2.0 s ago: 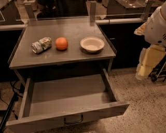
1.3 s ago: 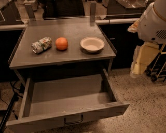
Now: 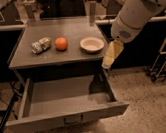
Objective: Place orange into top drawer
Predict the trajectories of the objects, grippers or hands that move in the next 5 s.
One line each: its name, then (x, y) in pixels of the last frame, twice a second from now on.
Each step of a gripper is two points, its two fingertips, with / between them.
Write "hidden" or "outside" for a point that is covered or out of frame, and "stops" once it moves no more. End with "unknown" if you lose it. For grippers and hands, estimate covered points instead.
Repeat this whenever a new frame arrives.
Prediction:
gripper with yellow fingers: (105, 67)/(113, 30) (98, 60)/(106, 25) (91, 54)/(98, 21) (84, 51)/(92, 18) (74, 48)/(82, 17) (66, 46)/(74, 16) (62, 43)/(72, 16) (60, 42)/(70, 17) (61, 43)/(71, 18) (59, 42)/(69, 19) (57, 42)/(67, 19)

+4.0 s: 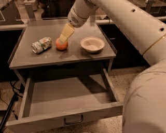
gripper with yellow fingers: (61, 43)/(71, 18) (59, 42)/(69, 19) (57, 42)/(67, 19) (56, 43)/(65, 19) (54, 44)/(62, 19) (54, 46)/(60, 21) (55, 49)/(61, 26) (55, 53)/(62, 31) (56, 55)/(63, 34) (57, 53)/(63, 35) (58, 50)/(63, 37)

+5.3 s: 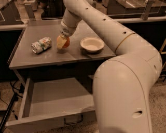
orange: (63, 42) (68, 37) (68, 36) (66, 39) (64, 49) (68, 54) (74, 67) (79, 80) (81, 86) (82, 88) (81, 90)
gripper with yellow fingers: (59, 48)/(63, 38) (62, 44)/(67, 33) (62, 43)/(67, 32) (60, 46)/(65, 35) (56, 56)/(62, 43) (59, 61)/(66, 49) (66, 74)/(72, 63) (71, 87)/(77, 76) (74, 92)/(80, 82) (74, 94)/(80, 84) (74, 95)/(80, 87)

